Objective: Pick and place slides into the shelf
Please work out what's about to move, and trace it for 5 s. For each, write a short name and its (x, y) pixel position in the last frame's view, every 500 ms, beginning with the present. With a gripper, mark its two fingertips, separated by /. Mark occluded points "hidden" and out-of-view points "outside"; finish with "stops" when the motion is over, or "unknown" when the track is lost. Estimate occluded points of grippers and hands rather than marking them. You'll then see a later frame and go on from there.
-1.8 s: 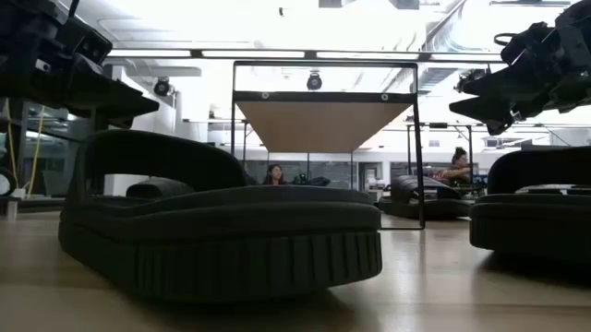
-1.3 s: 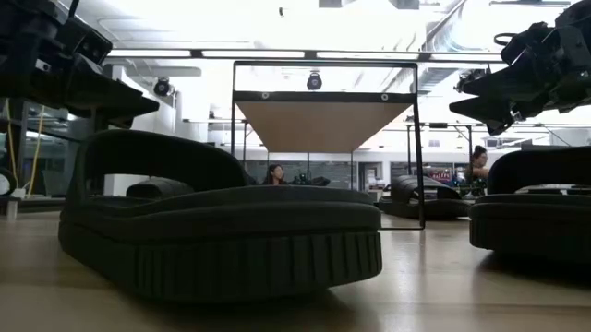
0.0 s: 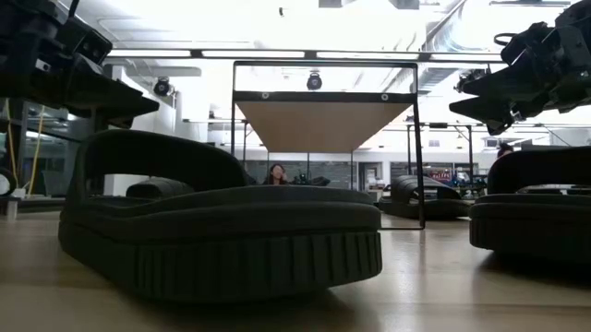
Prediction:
robot's right gripper: (461, 94)/(449, 110) (461, 94)/(449, 110) (461, 94)/(449, 110) (461, 94)/(449, 110) (461, 94)/(449, 110) (461, 94)/(449, 110) (461, 94)/(449, 110) (461, 94)/(449, 110) (461, 94)/(449, 110) (462, 94)/(449, 110) (459, 71)/(446, 90)

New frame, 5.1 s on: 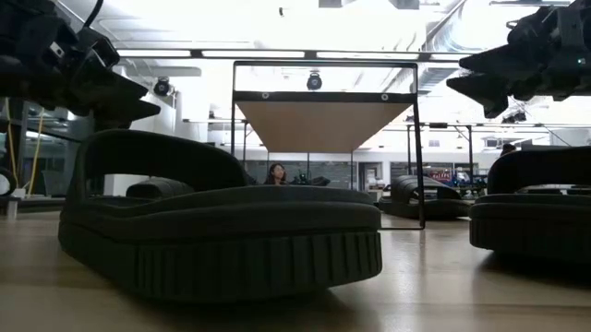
robot's left gripper: (158, 110)/(148, 96) (166, 94)/(159, 80) (170, 64)/(164, 47) (169, 65)/(162, 47) (169, 66)/(161, 48) (169, 66)/(161, 49) (169, 71)/(162, 54) stops
robot's right gripper: (457, 67)/(445, 85) (451, 53)/(444, 75) (453, 44)/(444, 71) (463, 78)/(457, 108) (480, 99)/(474, 131) (504, 123)/(497, 155) (521, 148)/(518, 179) (530, 150)/(528, 182) (544, 159)/(541, 194) (555, 159)/(549, 199) (560, 168)/(555, 208)

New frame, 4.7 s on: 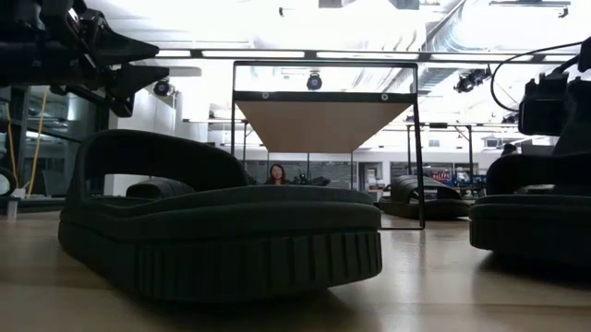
black slide sandal: (552, 208) (552, 209) (550, 213) (545, 217) (525, 199) (464, 127) (418, 45) (389, 11) (361, 0) (347, 6) (340, 15)
robot's right gripper: (558, 165)/(553, 205) (561, 169)/(555, 208) (564, 181)/(560, 198) (562, 188)/(562, 189) (544, 135)/(544, 135) (519, 59)/(519, 59) outside outside outside outside outside

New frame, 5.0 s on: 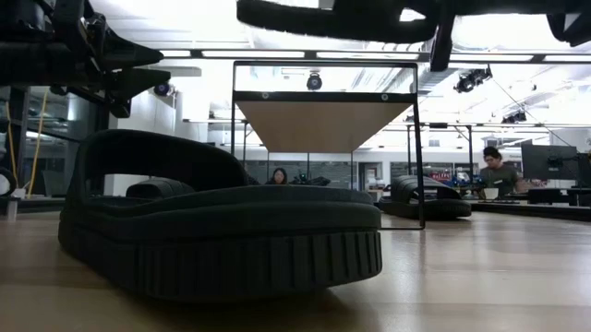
black slide sandal: (340, 15) (337, 54) (333, 71) (329, 74) (325, 69) (330, 60) (328, 58) (328, 77) (332, 79) (336, 81) (340, 83)
robot's right gripper: outside (368, 32)/(368, 32) (372, 40)/(372, 41) (364, 46)/(364, 46) (363, 34)/(363, 34) (367, 31)/(367, 31) (367, 32)/(367, 35) (366, 37)/(369, 57) (367, 44)/(370, 65) (373, 30)/(375, 52) (378, 49)/(382, 70)

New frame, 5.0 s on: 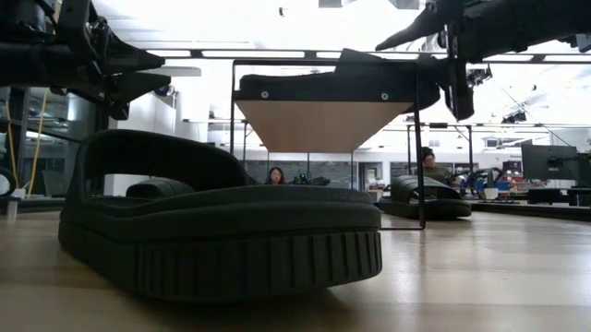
black slide sandal: (340, 83) (355, 82) (339, 80) (334, 81) (327, 75) (324, 78) stops
robot's right gripper: (378, 49)/(382, 70) (392, 43)/(396, 64) (376, 39)/(378, 61) (375, 52)/(378, 73) (364, 34)/(370, 53) (368, 51)/(375, 69) (361, 41)/(372, 68) (362, 39)/(373, 70) (374, 57)/(387, 83) (373, 27)/(386, 47) (401, 60)/(416, 68)

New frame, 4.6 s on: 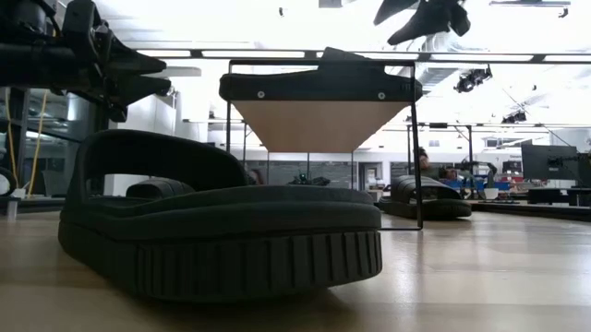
robot's left gripper: (171, 84)/(169, 70) (171, 85)/(169, 71) (171, 93)/(169, 80) stops
robot's right gripper: (375, 25)/(389, 43) (407, 64)/(421, 70) (417, 85)/(431, 84) (430, 107)/(442, 103) (456, 152)/(461, 141) (448, 181)/(446, 167) (448, 184)/(449, 168) (444, 186)/(448, 172) (440, 192)/(444, 177) (433, 207)/(438, 188) (430, 207)/(434, 191)

